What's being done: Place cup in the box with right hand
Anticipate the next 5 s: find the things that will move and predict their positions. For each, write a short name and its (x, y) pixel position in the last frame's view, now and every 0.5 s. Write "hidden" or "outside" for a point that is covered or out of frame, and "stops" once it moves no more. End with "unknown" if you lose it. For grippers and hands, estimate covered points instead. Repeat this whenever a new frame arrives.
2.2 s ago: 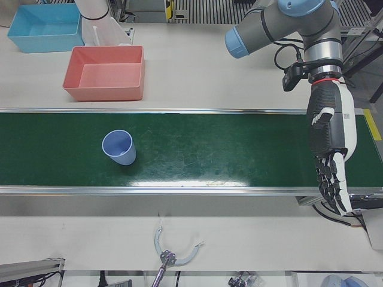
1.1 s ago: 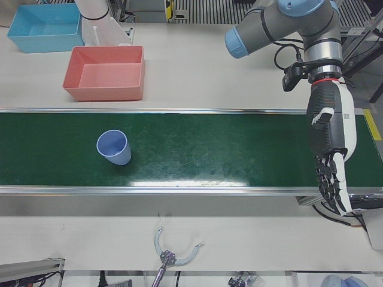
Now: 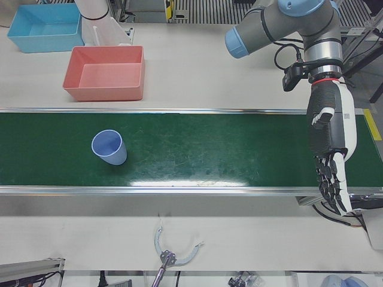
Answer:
blue plastic cup: (109, 147) (107, 147) (105, 147) (103, 147) (101, 147) (98, 147) (96, 147) (95, 147) (93, 147) (91, 147) (89, 147)

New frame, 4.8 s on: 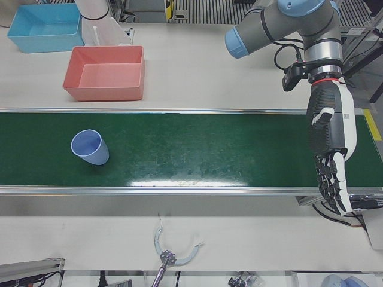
blue plastic cup: (90, 147) (88, 147) (86, 147) (84, 147) (83, 147) (81, 147) (79, 147) (77, 147) (75, 147) (74, 147) (71, 147)

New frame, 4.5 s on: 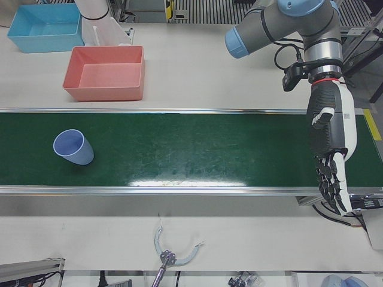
blue plastic cup: (74, 147) (71, 147) (69, 147) (67, 147) (65, 147) (63, 147) (61, 147) (59, 147) (57, 147) (55, 147) (52, 147)

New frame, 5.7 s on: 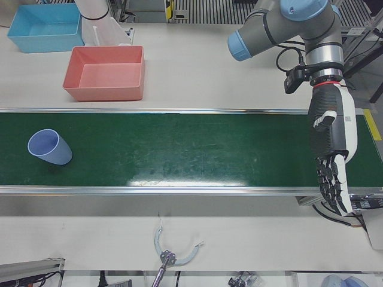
blue plastic cup: (50, 147) (48, 147) (46, 147) (44, 147) (42, 147) (40, 147) (38, 147) (36, 147) (34, 147) (33, 147) (31, 147)

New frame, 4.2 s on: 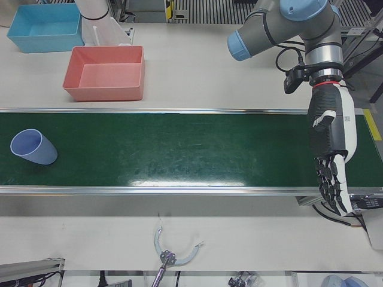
blue plastic cup: (34, 147) (32, 147) (30, 147) (28, 147) (26, 147) (25, 147) (23, 147) (21, 147) (20, 147) (18, 147) (15, 147)

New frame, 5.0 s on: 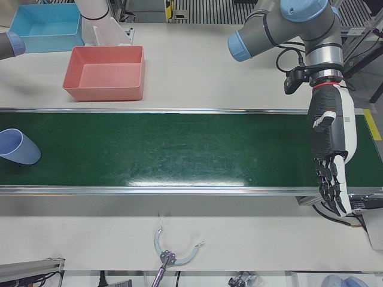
blue plastic cup: (16, 147) (14, 147) (12, 147) (10, 147) (8, 147) (6, 147) (5, 146) (3, 146) stops

